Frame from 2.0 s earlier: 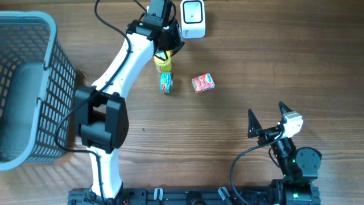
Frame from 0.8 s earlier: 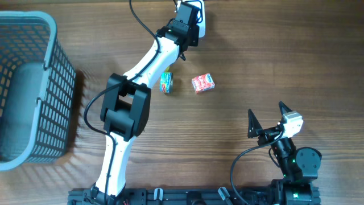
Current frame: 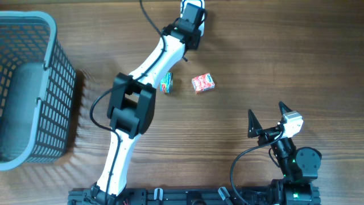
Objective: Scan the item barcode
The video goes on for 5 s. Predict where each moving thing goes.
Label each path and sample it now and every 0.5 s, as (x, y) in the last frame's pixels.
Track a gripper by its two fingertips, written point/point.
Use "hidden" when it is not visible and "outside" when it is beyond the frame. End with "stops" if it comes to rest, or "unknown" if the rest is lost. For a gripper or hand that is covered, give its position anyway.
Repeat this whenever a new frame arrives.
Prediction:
black and red snack packet: hidden hidden (238, 43) (238, 63) (244, 73) (255, 93) (260, 100) stops
robot's left gripper: (187, 33)/(187, 33) (215, 43)/(215, 43) (228, 51)/(228, 51) (231, 67)/(231, 68) (239, 75)/(239, 75) (245, 91)/(258, 100) (224, 55)/(248, 66) (187, 29)/(214, 36) (184, 27)/(210, 34) (184, 27)/(210, 34) (178, 23)/(205, 29)
robot's right gripper: (250, 110)/(278, 103) (250, 110)/(278, 103) (250, 110)/(278, 103) (264, 101)/(283, 105) (274, 111)/(294, 122) (281, 118)/(303, 131) (275, 119)/(296, 131) (273, 121)/(269, 145) (251, 99)/(249, 121) (258, 93)/(260, 113) (264, 95)/(265, 110)

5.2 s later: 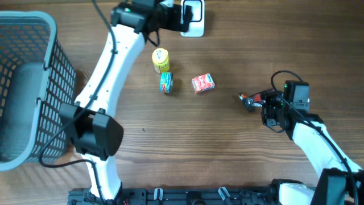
black and red snack packet: (260, 100) (260, 98) (259, 97) (303, 102) (355, 107) (355, 98) hidden (353, 101) stops
robot's left gripper: (162, 11)/(190, 17) (129, 7)/(158, 8) (120, 10)/(149, 10) (132, 14)/(160, 15) (145, 17)/(172, 20) (141, 15)/(171, 18) outside/(143, 0) (43, 18)/(94, 14) (42, 65)/(81, 51) stops
robot's right gripper: (262, 96)/(263, 112) (260, 98)/(260, 109) (258, 95)/(258, 95) (323, 112)/(323, 113) (360, 106)/(360, 107) (354, 91)/(354, 118) (303, 62)/(318, 83) (232, 70)/(258, 74) (200, 71)/(225, 66) (187, 84)/(210, 73) (188, 82)/(211, 72)

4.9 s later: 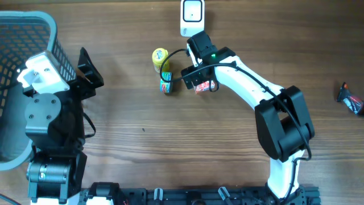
small red and white pack: (203, 83) (204, 87) (204, 97) (201, 104) hidden hidden (183, 2) hidden hidden hidden (326, 67)
robot's left gripper: (43, 66)/(82, 52) (44, 66)/(82, 52) (46, 68)/(84, 54) (70, 66)/(105, 56) (73, 68)/(107, 58) (79, 71)/(112, 62) (80, 72)/(112, 63) (80, 76)/(113, 67) (81, 77)/(113, 68) (82, 81)/(114, 72) (94, 81)/(127, 75)
robot's right gripper: (188, 80)/(211, 70) (193, 86)/(207, 80) (202, 100)/(214, 97) (184, 107)/(197, 109) (173, 82)/(186, 83) (174, 24)/(186, 21) (178, 1)/outside (176, 5)/(188, 0) (181, 9)/(192, 4) outside (295, 35)/(311, 35)

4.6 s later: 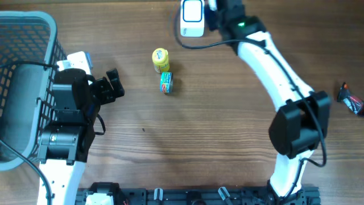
small red and white pack: hidden (326, 67) (336, 84) (339, 87) stops
tin can with teal label: (166, 83) (166, 83) (166, 83) (166, 83) (166, 83) hidden (155, 76) (155, 76) (151, 76) (148, 75) (148, 77)
robot's left gripper: (82, 81)/(114, 72) (100, 80)/(133, 76) (113, 85)/(145, 84) (117, 85)/(149, 86) (140, 87)/(167, 88) (149, 80)/(175, 84) (139, 78)/(165, 80) (130, 79)/(157, 80) (124, 78)/(151, 76) (125, 76)/(152, 74) (129, 89)/(151, 76)
robot's right gripper: (213, 10)/(226, 4) (310, 46)/(326, 48) (331, 81)/(356, 95) (306, 31)/(333, 46) (286, 47)/(312, 62) (285, 48)/(311, 63) (285, 48)/(311, 63) (285, 48)/(311, 63) (283, 50)/(309, 65) (273, 51)/(300, 64) (271, 51)/(298, 63)

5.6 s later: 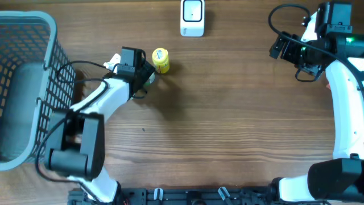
tin can with teal label: (147, 78) (147, 78) (145, 82) (140, 90) (138, 96) (145, 101) (178, 105) (190, 110) stops
robot's left gripper: (132, 87)/(147, 67) (137, 80)/(151, 60) (134, 91)/(150, 71) (128, 102)/(143, 85) (127, 104)/(141, 90) (138, 110)/(152, 99) (174, 109)/(190, 100) (180, 121)/(203, 110) (175, 108)/(200, 100) (81, 110)/(113, 96) (69, 120)/(103, 105)
robot's right gripper: (271, 50)/(298, 63) (271, 50)/(298, 63) (270, 52)/(297, 65) (270, 53)/(297, 65) (270, 53)/(297, 66) (269, 53)/(297, 66) (269, 53)/(297, 66) (269, 53)/(297, 66) (269, 54)/(297, 67) (203, 82)/(231, 84) (173, 105)/(199, 102)

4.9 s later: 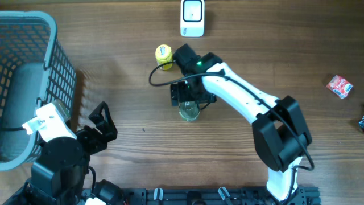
tin can with teal label: (189, 110) (189, 110) (189, 111) (191, 119) (184, 124) (183, 126) (184, 128) (187, 96) (198, 35) (187, 8) (183, 6)
robot's left gripper: (70, 120)/(104, 105) (69, 123)/(103, 108) (68, 126)/(103, 111) (68, 128)/(103, 114) (68, 128)/(103, 114) (68, 127)/(103, 112) (68, 127)/(103, 112) (69, 127)/(103, 112) (73, 121)/(108, 105) (67, 120)/(103, 104) (67, 120)/(102, 104)
robot's right gripper: (176, 102)/(202, 100) (177, 106)/(203, 104) (178, 111)/(201, 109) (181, 119)/(200, 118) (175, 124)/(194, 128) (173, 124)/(193, 133) (173, 125)/(193, 134) (179, 90)/(195, 96) (187, 30)/(205, 28) (182, 2)/outside (175, 9)/(193, 0)

